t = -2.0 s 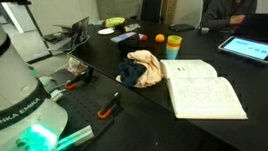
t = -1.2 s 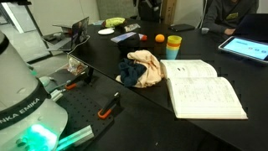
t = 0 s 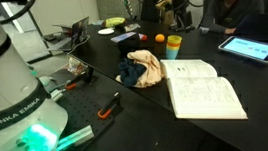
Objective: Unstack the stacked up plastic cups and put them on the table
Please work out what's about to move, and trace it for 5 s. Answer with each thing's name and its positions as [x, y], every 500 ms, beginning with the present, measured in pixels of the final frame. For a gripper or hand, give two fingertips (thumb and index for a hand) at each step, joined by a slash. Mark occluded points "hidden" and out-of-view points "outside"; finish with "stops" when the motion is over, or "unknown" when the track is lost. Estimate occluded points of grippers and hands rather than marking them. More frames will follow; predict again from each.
yellow plastic cup: [174, 44] [174, 44] [174, 44] [174, 40] [173, 33] [173, 20] [164, 24] [157, 35] [155, 42] stops
orange plastic cup: [173, 47] [173, 47] [173, 47] [173, 43] [173, 36] [173, 24] [164, 28] [157, 38] [154, 46] stops
human hand: [234, 30]/[232, 34] [228, 28]/[227, 31] [222, 26]/[222, 29] [209, 24]/[210, 27] [190, 22]/[193, 25] [156, 5]/[157, 7] [122, 3]/[121, 5] [102, 15]/[104, 17] [64, 19]/[66, 21] [36, 21]/[39, 24] outside
gripper: [188, 32]/[180, 28] [184, 42]/[178, 37] [179, 46]/[175, 42] [174, 43]/[174, 43] [175, 33]/[174, 33] [178, 16]/[177, 16] [167, 21]/[167, 21] [160, 35]/[159, 35] [157, 42]/[157, 42] stops

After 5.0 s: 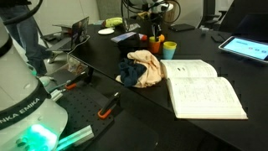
yellow plastic cup: [155, 43] [157, 34] [166, 26] [172, 31] [171, 41] [171, 46] stops
gripper: [157, 41]/[157, 41] [159, 33]/[158, 33] [171, 18]/[171, 18] [175, 27]/[175, 26] [174, 39]/[174, 39] [174, 43]/[173, 42] [178, 37]/[173, 35] [181, 27]/[174, 25] [179, 33]/[173, 31] [177, 42]/[171, 39] [175, 47]/[170, 43]

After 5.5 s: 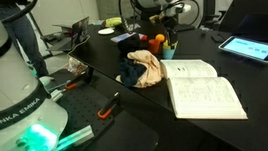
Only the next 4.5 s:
yellow plastic cup: [169, 50] [168, 50] [166, 46] [166, 39] [169, 33] [182, 30] [185, 41] [182, 49] [180, 51] [180, 52]
gripper: [173, 49]/[170, 46] [171, 49]/[171, 48] [168, 44]/[168, 44] [169, 37]/[168, 37] [171, 29]/[171, 29] [187, 26]/[186, 26] [188, 39]/[187, 39] [185, 47]/[184, 47] [182, 50]/[182, 49] [184, 46]/[181, 43]

